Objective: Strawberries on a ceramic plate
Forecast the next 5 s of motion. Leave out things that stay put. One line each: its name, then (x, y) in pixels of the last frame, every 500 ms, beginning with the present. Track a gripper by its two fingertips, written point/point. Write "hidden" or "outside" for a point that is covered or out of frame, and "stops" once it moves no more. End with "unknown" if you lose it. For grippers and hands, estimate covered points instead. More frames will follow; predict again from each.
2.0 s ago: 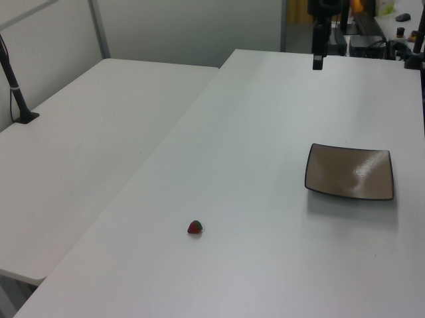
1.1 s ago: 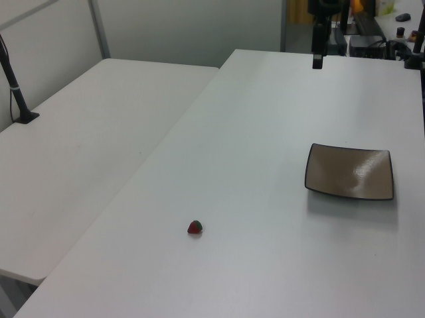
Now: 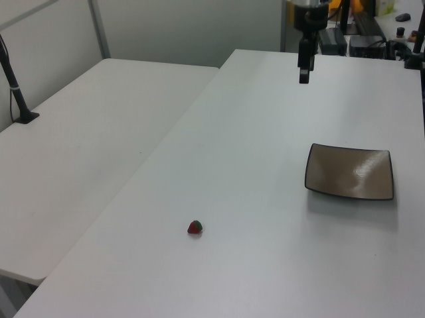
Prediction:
gripper: (309, 72)/(304, 83) (301, 81)/(297, 94) (281, 92)/(274, 105) (250, 117)/(241, 130) (222, 153)/(213, 169) (209, 176)/(200, 193) (201, 191)/(193, 209) (200, 208)/(195, 230) (197, 213)/(193, 236) (196, 221)/(193, 236) (193, 226)/(192, 235)

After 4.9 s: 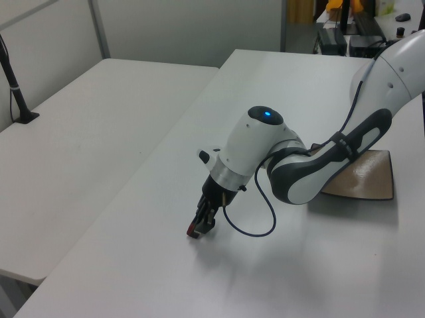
red strawberry: (194, 229) (198, 201) (210, 166) (244, 115) (279, 83) (310, 82) (334, 105) (351, 131) (356, 156) (349, 173) (345, 178)
gripper: (194, 227)/(193, 236) (191, 209)/(190, 217) (210, 166)/(208, 173) (242, 113)/(240, 120) (278, 79)/(277, 84) (313, 77)/(313, 81) (335, 103)/(335, 108) (354, 131)/(355, 136) (356, 149)/(359, 155) (353, 149)/(358, 162) (337, 126)/(336, 143)

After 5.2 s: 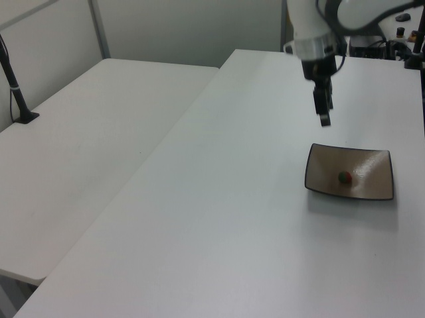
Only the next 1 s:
gripper: (330, 112)/(327, 127) (323, 62)/(315, 74) (328, 45)/(320, 56)

